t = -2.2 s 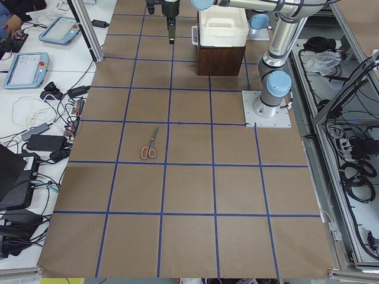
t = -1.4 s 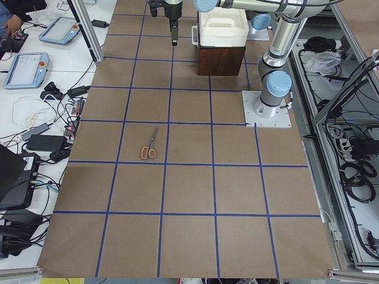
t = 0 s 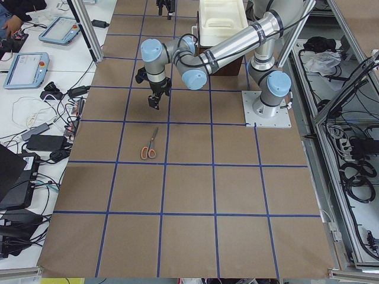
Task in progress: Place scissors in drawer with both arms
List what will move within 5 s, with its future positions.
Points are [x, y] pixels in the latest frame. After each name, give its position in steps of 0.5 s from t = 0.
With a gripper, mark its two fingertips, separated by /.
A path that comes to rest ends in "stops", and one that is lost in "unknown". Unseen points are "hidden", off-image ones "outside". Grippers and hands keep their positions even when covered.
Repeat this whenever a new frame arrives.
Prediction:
orange-handled scissors: [150, 146] [150, 146] [150, 146] [150, 146] [150, 146] [150, 146] [150, 146] [150, 145] [150, 144] [150, 137] [152, 119]
robot's left gripper: [158, 108]/[167, 95] [148, 131]/[164, 124] [139, 138]/[156, 137] [138, 136]/[154, 139] [142, 136]/[158, 139] [144, 140]/[160, 143] [145, 142]/[160, 144] [147, 143]/[157, 145] [149, 143]/[154, 144] [148, 137]/[154, 138] [150, 119]/[156, 119]
robot's right gripper: [168, 21]/[160, 16] [170, 22]/[161, 18] [181, 26]/[169, 27] [190, 28]/[176, 31] [190, 27]/[176, 31] [189, 30]/[176, 34] [190, 33]/[176, 37] [189, 32]/[176, 36] [189, 33]/[176, 37] [192, 34]/[179, 39] [193, 34]/[180, 39]

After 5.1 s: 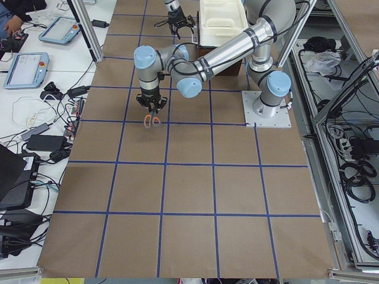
orange-handled scissors: [153, 114] [160, 92] [167, 69] [171, 58] stops
wooden drawer with white handle: [211, 40] [210, 40] [208, 40] [207, 40] [205, 40] [203, 40] [201, 40] [200, 40] [198, 40] stops
robot's left gripper: [152, 111]/[158, 111] [158, 81]/[164, 82] [165, 63]/[171, 63] [168, 56]/[175, 56] stops
robot's right gripper: [193, 35]/[180, 40] [192, 36]/[180, 41] [190, 35]/[178, 40] [188, 35]/[175, 39] [187, 35]/[174, 39] [185, 35]/[172, 38] [183, 34]/[170, 37] [181, 33]/[168, 35] stops

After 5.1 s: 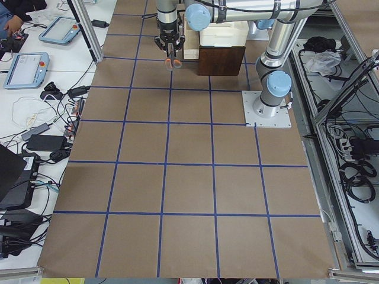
wooden drawer with white handle: [195, 40] [194, 40] [192, 40] [190, 40] stops
robot's right gripper: [178, 32]/[165, 35] [175, 33]/[162, 34] [174, 33]/[160, 34] [171, 33]/[158, 34] [170, 33]/[156, 34] [172, 33]/[158, 34] [173, 34]/[159, 36] [171, 34]/[158, 36] [170, 34]/[156, 36] [168, 32]/[154, 34] [165, 24]/[151, 25]

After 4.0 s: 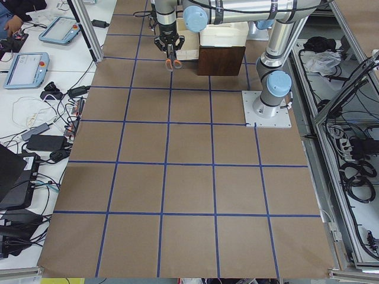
orange-handled scissors: [172, 58] [172, 56] [173, 53] [174, 48] [176, 39] [178, 30] [181, 29] [185, 28] [186, 30] [186, 34] [186, 38]
robot's left gripper: [169, 57]/[175, 57] [169, 57]/[175, 57] [169, 56]/[175, 55] [170, 45]/[176, 45] [171, 34]/[176, 33] [174, 30]/[180, 29] [180, 27]/[185, 26] [182, 29]/[187, 28] [183, 30]/[188, 29] [183, 30]/[189, 29] [179, 29]/[192, 27]
robot's right gripper: [170, 34]/[156, 36] [168, 32]/[154, 34] [165, 23]/[151, 24] [168, 4]/[153, 3] outside outside outside outside outside outside outside

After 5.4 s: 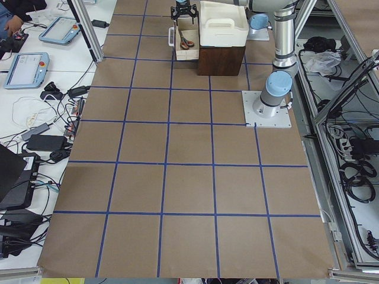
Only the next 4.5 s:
robot's left gripper: [178, 26]/[192, 24] [166, 26]/[181, 24] [150, 35]/[165, 30] [152, 45]/[158, 35] [162, 49]/[161, 37] [174, 45]/[170, 33] [180, 44]/[179, 32] [179, 43]/[180, 31] [180, 42]/[181, 30] [183, 43]/[183, 30]

